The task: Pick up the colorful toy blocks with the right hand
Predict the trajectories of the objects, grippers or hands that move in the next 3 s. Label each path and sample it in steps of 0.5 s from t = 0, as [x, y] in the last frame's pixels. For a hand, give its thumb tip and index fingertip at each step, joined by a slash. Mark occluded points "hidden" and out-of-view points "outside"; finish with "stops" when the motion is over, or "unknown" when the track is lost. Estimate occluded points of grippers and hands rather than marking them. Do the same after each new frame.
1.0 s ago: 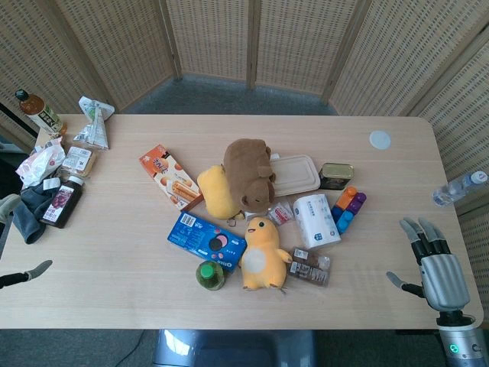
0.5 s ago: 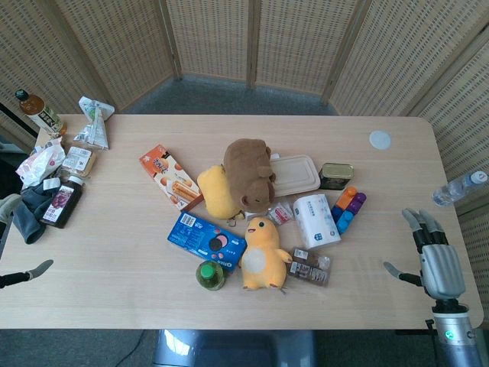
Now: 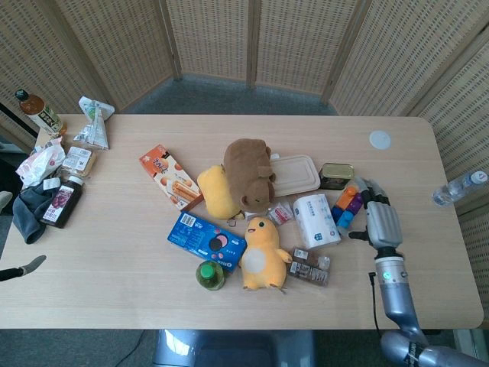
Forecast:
colorful toy blocks: [348, 209] [348, 209] [349, 209] [355, 209] [358, 210] [356, 207] [354, 193]
left robot hand: [46, 257]/[12, 194] [37, 252]/[0, 191] [42, 252]/[5, 191] [43, 252]/[8, 192] stops
right robot hand: [338, 228]/[355, 177] [325, 207]/[343, 162] [336, 206]/[353, 165] [350, 207]/[363, 175] [351, 207]/[363, 182] [347, 200]/[359, 182] [346, 187]/[356, 167]

